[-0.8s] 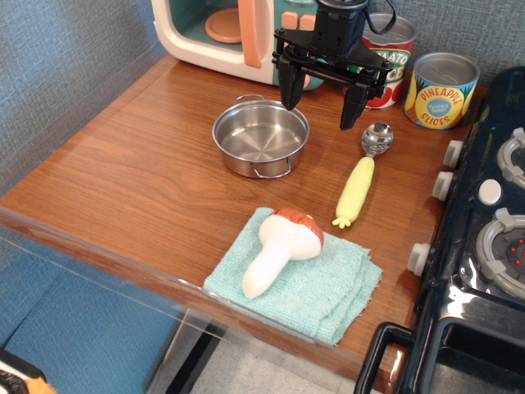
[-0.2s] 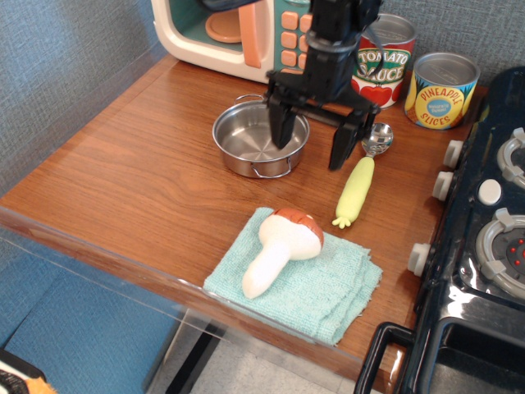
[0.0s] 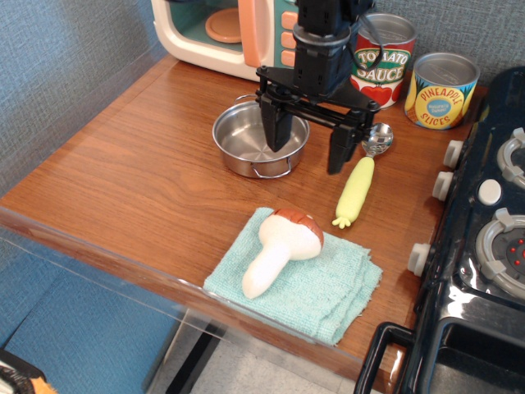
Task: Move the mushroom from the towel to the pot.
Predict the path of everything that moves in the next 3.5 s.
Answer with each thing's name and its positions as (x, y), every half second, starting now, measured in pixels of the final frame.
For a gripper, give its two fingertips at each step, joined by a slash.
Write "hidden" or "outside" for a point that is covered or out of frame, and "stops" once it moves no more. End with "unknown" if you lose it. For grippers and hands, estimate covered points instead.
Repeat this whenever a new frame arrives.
white plush mushroom with brown cap: (283, 248) (281, 246) (273, 236) (270, 223) (264, 116) (254, 122) stops
black robot gripper: (276, 150)/(333, 172) (261, 204)/(320, 235) (253, 225)/(309, 255) (257, 215)/(302, 239) (249, 112)/(294, 125) (240, 117)/(282, 127) (246, 98)/(297, 107) (250, 82)/(309, 92)

